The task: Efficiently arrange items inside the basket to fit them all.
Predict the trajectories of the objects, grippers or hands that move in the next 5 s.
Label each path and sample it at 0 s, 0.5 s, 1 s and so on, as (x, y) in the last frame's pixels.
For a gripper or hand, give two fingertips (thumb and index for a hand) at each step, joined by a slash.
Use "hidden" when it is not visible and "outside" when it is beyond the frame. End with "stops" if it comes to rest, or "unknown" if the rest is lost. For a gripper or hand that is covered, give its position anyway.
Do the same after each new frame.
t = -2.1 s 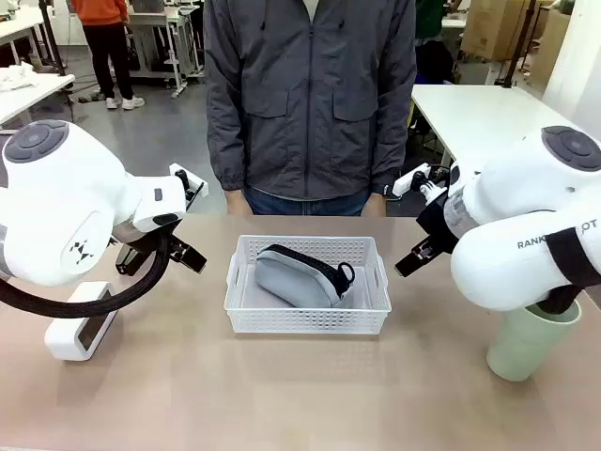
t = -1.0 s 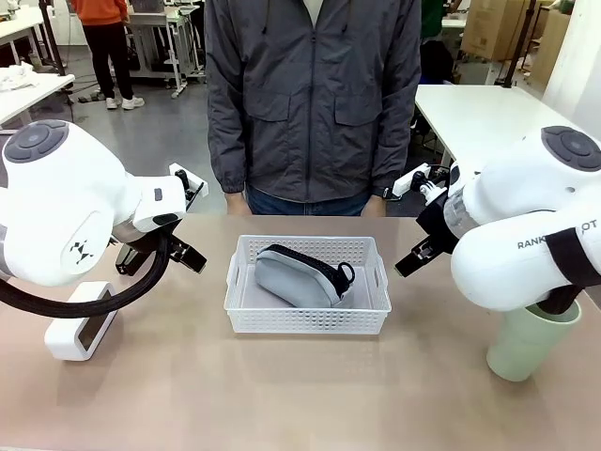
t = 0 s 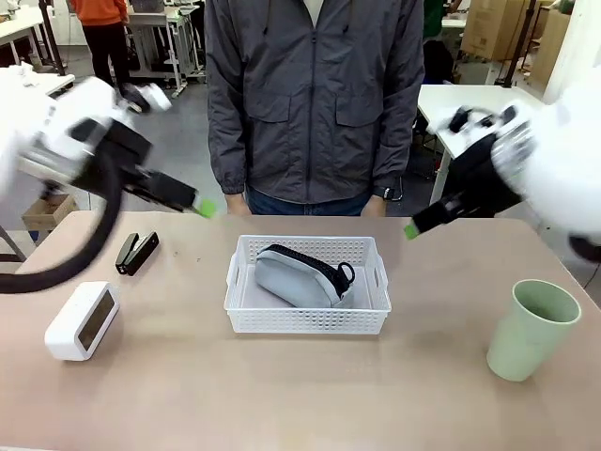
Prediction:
gray zippered pencil case: (302, 277) (302, 277) (302, 277) (318, 278) (338, 278) (349, 278) stops
hand on the left: (252, 225)/(245, 239) (263, 228)/(256, 245) (275, 231)/(266, 251) (298, 235)/(292, 255) (324, 238)/(321, 257) (325, 219)/(322, 232) (292, 205)/(285, 215) (260, 224)/(253, 237) (244, 229)/(238, 242) (245, 229)/(239, 242) (253, 227)/(247, 241)
hand on the right: (362, 225)/(367, 239) (337, 236)/(347, 248) (312, 247)/(326, 257) (321, 256)/(337, 264) (339, 264)/(355, 271) (348, 234)/(360, 241) (369, 204)/(374, 215) (373, 225)/(379, 238) (362, 227)/(367, 240) stops
robot's left gripper: (213, 215)/(187, 207) (33, 120)/(33, 134) outside outside outside outside outside outside (25, 269)/outside (41, 271)/(3, 275) (79, 288)/(33, 294)
robot's right gripper: (441, 221)/(407, 234) (555, 135)/(525, 113) outside outside outside stops

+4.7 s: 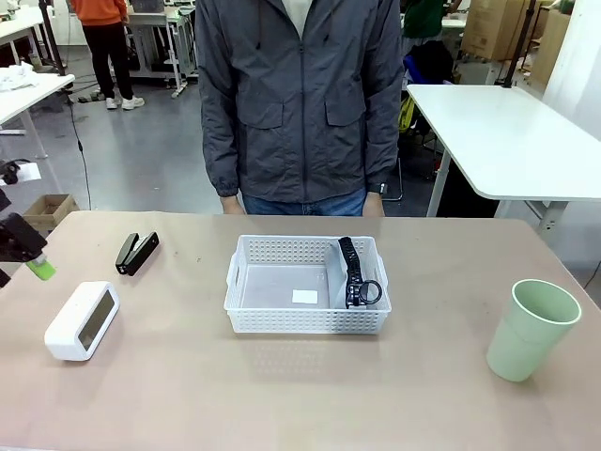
white digital clock: (83, 320) (83, 320) (83, 320) (83, 320) (83, 320) (73, 315) (63, 310) (50, 293) (31, 256) (49, 229) (145, 216)
hand on the left: (247, 227)/(241, 241) (256, 227)/(251, 241) (273, 227)/(268, 241) (281, 224)/(273, 237) (263, 223)/(257, 236) stops
hand on the right: (362, 225)/(367, 239) (367, 225)/(373, 239) (387, 227)/(392, 241) (393, 227)/(397, 241) (377, 226)/(380, 240) stops
robot's left gripper: (45, 275)/(6, 281) (97, 292)/(48, 295) (99, 304)/(49, 307) (105, 320)/(57, 324) (110, 322)/(64, 325) (104, 326)/(75, 327) (99, 323)/(73, 325) (66, 286)/(38, 291) (45, 242)/(23, 254) (51, 240)/(28, 250) (174, 220)/(154, 218)

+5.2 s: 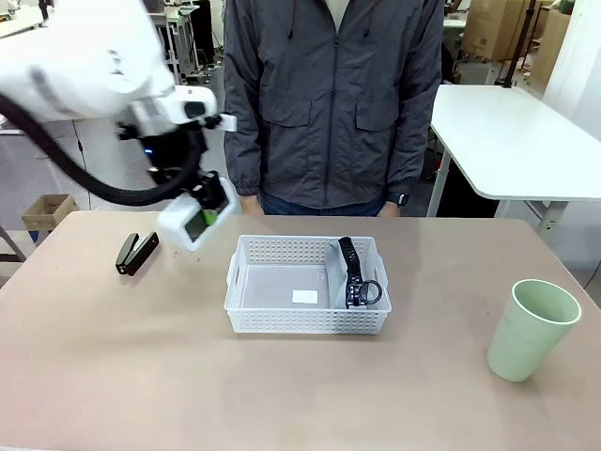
white digital clock: (197, 213) (234, 240) (271, 266) (283, 285) (279, 290) (279, 288) (279, 288) (290, 286) (309, 283) (318, 281) (321, 281)
hand on the left: (265, 225)/(259, 238) (265, 225)/(260, 238) (266, 225)/(260, 238) (266, 225)/(260, 238) (267, 225)/(261, 238) (271, 220)/(265, 233) (281, 210)/(276, 222) (293, 224)/(287, 243) (304, 255)/(298, 286) (303, 247)/(296, 286) (289, 213)/(281, 246)
hand on the right: (377, 225)/(380, 239) (377, 225)/(380, 238) (377, 225)/(380, 238) (377, 224)/(380, 237) (377, 224)/(380, 237) (371, 219)/(375, 232) (358, 208)/(361, 221) (335, 210)/(341, 230) (307, 220)/(317, 252) (295, 217)/(308, 248) (303, 204)/(312, 224)
robot's left gripper: (211, 223)/(193, 218) (264, 248)/(250, 240) (292, 271)/(278, 263) (292, 303)/(279, 292) (290, 306)/(274, 291) (294, 303)/(274, 284) (292, 245)/(265, 235) (166, 133)/(144, 157) (9, 170)/(14, 211) (2, 202)/(19, 245) outside/(8, 238)

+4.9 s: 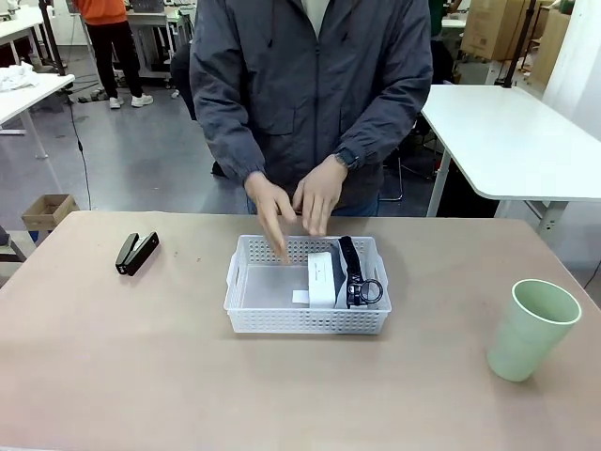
hand on the left: (294, 220)/(286, 262) (265, 198)/(258, 206) (230, 227)/(224, 239) (229, 230)/(224, 242) (232, 230)/(227, 242) (248, 228)/(243, 240) (259, 226)/(254, 239) (262, 225)/(257, 238) stops
hand on the right: (295, 208)/(307, 230) (331, 198)/(330, 210) (347, 222)/(352, 235) (353, 226)/(358, 239) (356, 227)/(361, 241) (365, 227)/(370, 240) (372, 226)/(376, 239) stops
robot's left gripper: outside/(8, 238) outside/(10, 238) outside/(10, 238) (30, 199)/(26, 242) (84, 211)/(33, 234) (109, 204)/(56, 207) (117, 197)/(69, 199) (121, 206)/(76, 203) (139, 223)/(103, 214) (148, 252)/(115, 245) (150, 253)/(117, 247)

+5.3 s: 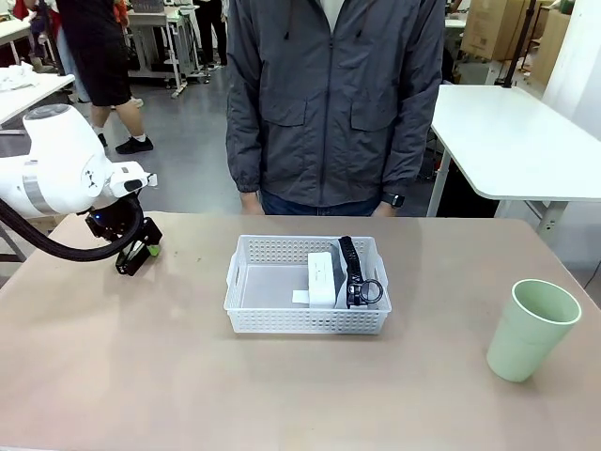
black stapler: (137, 254) (135, 253) (129, 243) (114, 220) (88, 204) (103, 216) (209, 210) (276, 230) (289, 261) (284, 271) (281, 273)
robot's left gripper: (154, 253)/(122, 247) (142, 254)/(131, 252) (138, 250)/(132, 249) (136, 211)/(122, 207) (100, 212)/(97, 204) (101, 220)/(96, 209) (213, 203)/(205, 191) (294, 237)/(289, 224) (304, 278)/(299, 266) (294, 276)/(290, 264) (291, 279)/(284, 261)

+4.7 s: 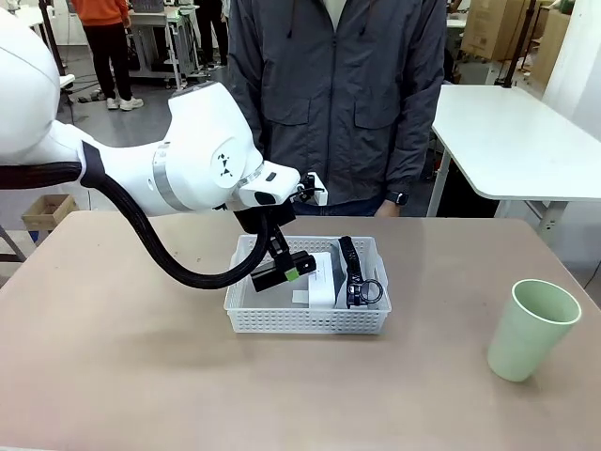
black stapler: (283, 271) (280, 275) (278, 279) (276, 284) (275, 285) (275, 282) (279, 276) (294, 282) (300, 287) stops
hand on the left: (267, 224)/(261, 237) (265, 224)/(260, 237) (264, 224)/(259, 237) (263, 224)/(257, 237) (273, 217)/(268, 228) (266, 253)/(263, 275) (274, 268)/(265, 288) (287, 252)/(280, 272) (275, 239)/(270, 257) (248, 229)/(243, 244) (234, 224)/(228, 237)
hand on the right: (375, 224)/(378, 237) (372, 223)/(376, 236) (369, 222)/(373, 235) (366, 221)/(371, 234) (339, 212)/(345, 224) (294, 251)/(307, 271) (282, 246)/(293, 272) (315, 205)/(312, 226) (337, 197)/(332, 214) (348, 214)/(349, 228) (356, 225)/(361, 238)
robot's left gripper: (294, 277)/(289, 265) (291, 280)/(282, 258) (291, 280)/(281, 255) (281, 261)/(268, 236) (182, 232)/(175, 218) (41, 211)/(66, 217) outside/(17, 259) outside/(17, 241) stops

